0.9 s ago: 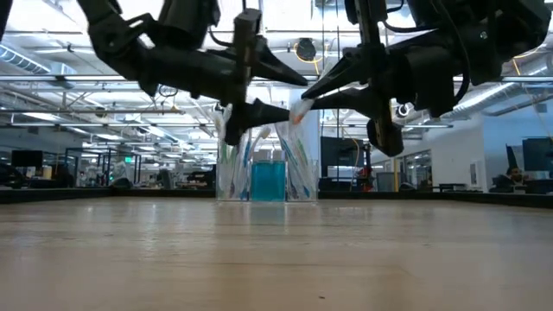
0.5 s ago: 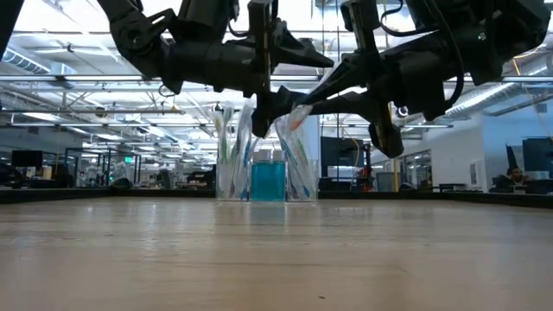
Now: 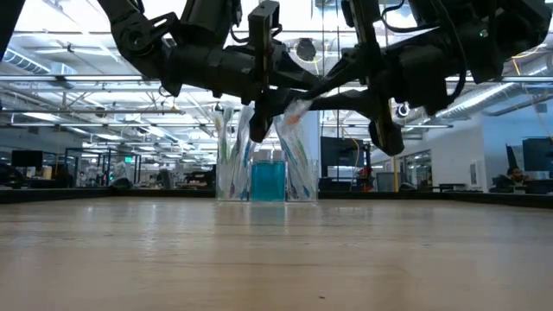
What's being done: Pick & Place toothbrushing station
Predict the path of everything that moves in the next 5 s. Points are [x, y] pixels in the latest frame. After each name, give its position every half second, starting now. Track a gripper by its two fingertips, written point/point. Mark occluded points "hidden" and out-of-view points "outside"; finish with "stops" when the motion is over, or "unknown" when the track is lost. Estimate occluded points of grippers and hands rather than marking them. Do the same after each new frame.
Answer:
orange toothbrush in clear wrapper: [301, 105] [298, 88] [295, 70] [296, 60] [299, 51] [299, 54] [307, 68] [316, 97] [313, 129] [310, 145] [309, 148]
robot's left gripper: [324, 99]/[326, 87] [323, 99]/[324, 96] [311, 77]/[311, 77] [302, 60]/[303, 59] [304, 52]/[304, 52] [304, 55]/[304, 54] [293, 83]/[298, 77] [276, 110]/[285, 104] [276, 110]/[285, 104] [276, 110]/[285, 104] [266, 103]/[274, 100]
robot's right gripper: [307, 112]/[305, 108] [308, 112]/[303, 95] [317, 71]/[316, 58] [312, 47]/[314, 50] [309, 28]/[310, 34] [308, 34]/[308, 35] [309, 39]/[309, 39] [321, 75]/[321, 75] [317, 107]/[318, 108] [312, 134]/[314, 135] [330, 122]/[334, 122]

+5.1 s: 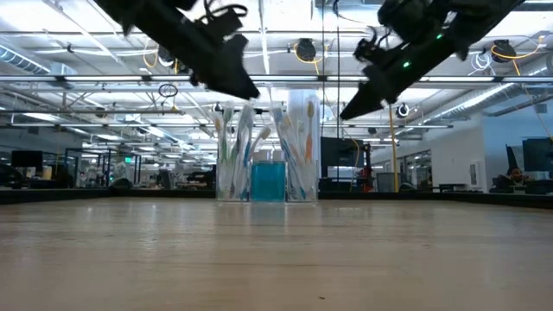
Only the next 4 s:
robot's left gripper: [253, 98]/[261, 96] [180, 46]/[187, 46] [150, 51]/[155, 47] [134, 68]/[138, 63] [135, 80]/[139, 74] [142, 85]/[144, 78] [142, 90]/[144, 85] stops
robot's right gripper: [340, 117]/[343, 117] [373, 59]/[375, 61] [394, 41]/[395, 44] [426, 39]/[427, 46] [425, 59]/[424, 66] [418, 82]/[418, 90] stops

